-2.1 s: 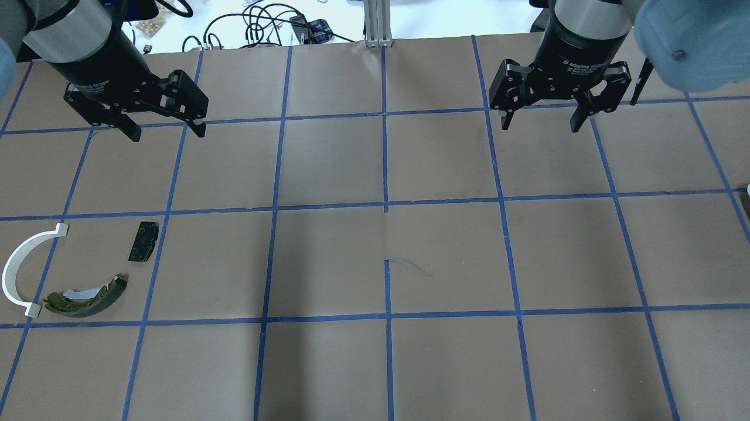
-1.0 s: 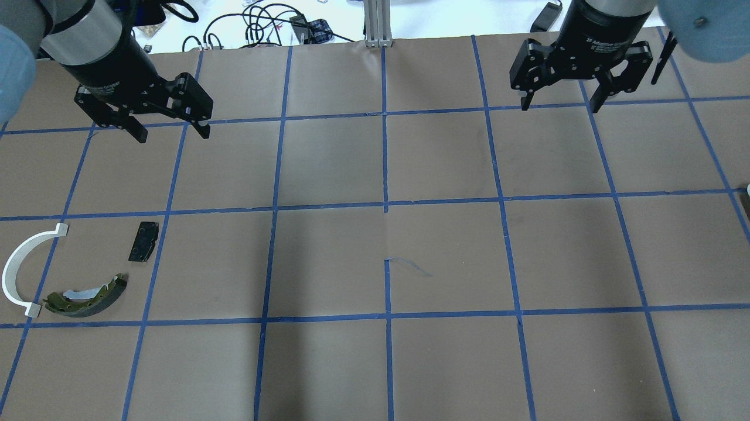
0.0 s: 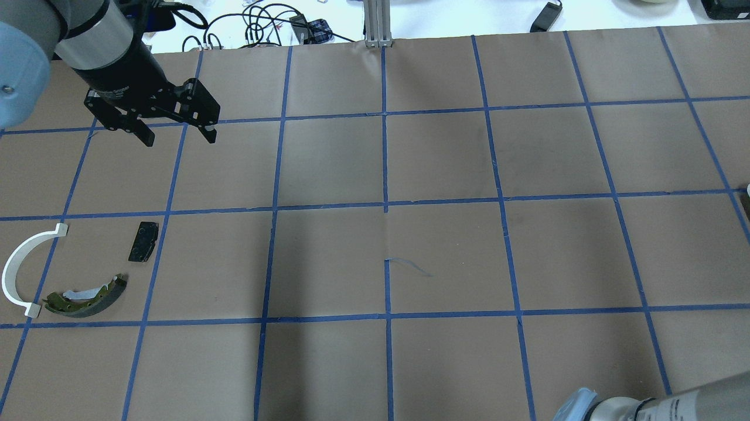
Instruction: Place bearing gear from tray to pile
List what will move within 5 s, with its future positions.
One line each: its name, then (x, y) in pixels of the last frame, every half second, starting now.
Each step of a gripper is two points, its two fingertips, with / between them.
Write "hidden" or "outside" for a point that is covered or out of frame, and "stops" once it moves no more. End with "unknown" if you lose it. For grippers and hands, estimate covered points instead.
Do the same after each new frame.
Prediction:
small black bearing gear: hidden hidden hidden hidden hidden hidden hidden hidden hidden (513, 150) (413, 184)
robot's left gripper: (156, 142)/(212, 139) (152, 145)/(209, 143) (149, 158)/(206, 157) (150, 159)/(209, 156) (156, 177)/(214, 174) (156, 181)/(215, 178) (156, 181)/(215, 179) (155, 186)/(213, 184) (157, 190)/(214, 189) (157, 191)/(215, 190) (159, 196)/(217, 195)
robot's right gripper: outside outside outside outside outside outside outside outside outside (548, 144)/(558, 137) (416, 186)/(427, 183)

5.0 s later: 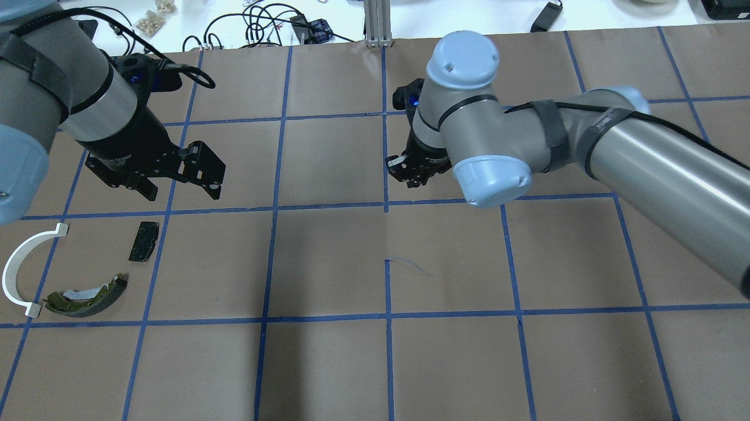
small black bearing gear: (414, 184) (378, 217) (374, 227) (374, 227) (374, 227) (374, 227) (374, 227) (374, 227) (374, 227) (373, 227) (367, 225)
robot's left gripper: (159, 196)/(217, 195) (158, 199)/(216, 198) (164, 203)/(220, 200) (177, 208)/(230, 205) (249, 194)/(298, 193) (311, 205)/(357, 204) (340, 217)/(382, 216) (350, 225)/(386, 225) (354, 229)/(385, 229) (359, 231)/(382, 231) (364, 227)/(376, 227)
robot's right gripper: (418, 185)/(429, 183) (381, 220)/(395, 217) (376, 213)/(405, 207) (438, 166)/(479, 157) (606, 152)/(644, 135) outside outside outside outside outside outside

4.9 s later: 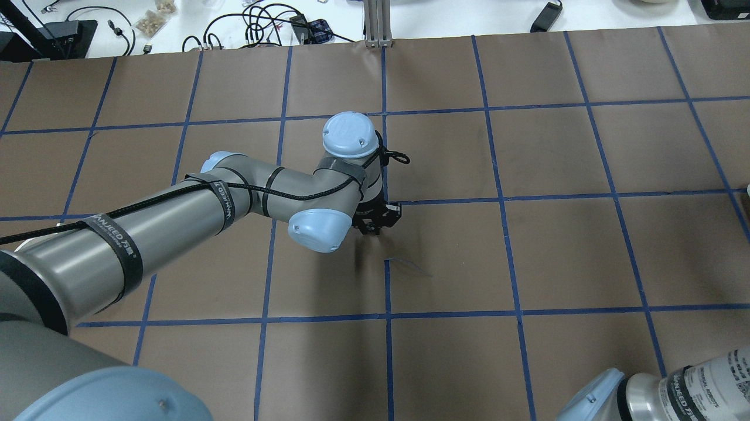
small black bearing gear: (371, 229) (344, 212) (251, 183) (165, 177) (102, 207) (94, 233) (100, 246) (110, 250) stops
small black bearing gear: hidden hidden (577, 129) (507, 142) (406, 191) (388, 208) (383, 213) stops
robot's left gripper: (364, 231)/(377, 231) (347, 210)/(358, 210) (250, 175)/(262, 175) (161, 178)/(173, 178) (97, 207)/(109, 207) (86, 233)/(97, 234) (99, 248)/(109, 248) (105, 250)/(116, 250) (85, 232)/(124, 232) (113, 178)/(156, 177) (217, 164)/(261, 163)
robot's right gripper: outside outside (664, 125)/(674, 119) (506, 146)/(517, 143) (406, 197)/(417, 197) (389, 217)/(400, 217) (372, 190)/(408, 188) (405, 149)/(449, 145) (488, 130)/(543, 131) (497, 117)/(561, 121) (495, 109)/(559, 113)

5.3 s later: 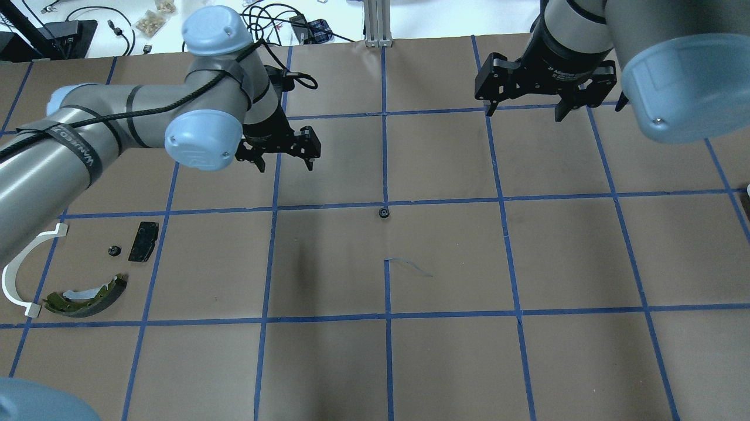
small black bearing gear: (383, 213) (383, 213) (383, 213) (383, 213) (384, 213) (373, 205) (318, 176) (180, 172) (122, 193) (85, 221) (88, 231)
robot's left gripper: (265, 169)/(309, 167) (322, 184)/(364, 182) (357, 200)/(397, 198) (366, 212)/(403, 211) (379, 216)/(396, 216) (377, 209)/(388, 209) (312, 177)/(323, 176) (176, 169)/(187, 170) (94, 198)/(105, 199) (78, 223)/(88, 224) (88, 233)/(97, 234)

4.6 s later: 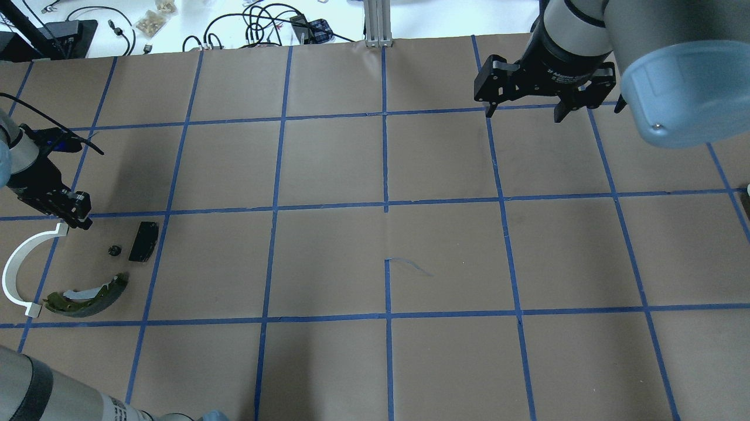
small black bearing gear: (80, 225) (90, 232) (100, 240) (99, 243) (96, 246) (101, 249) stops
robot's left gripper: (78, 225)/(88, 226) (90, 233)/(100, 234) (99, 240)/(108, 241) (100, 242)/(109, 243) (94, 247)/(103, 248) (95, 253)/(108, 254) (63, 234)/(98, 237) (50, 179)/(91, 180) (74, 129)/(124, 125) (130, 116)/(184, 110) (170, 140)/(226, 132)

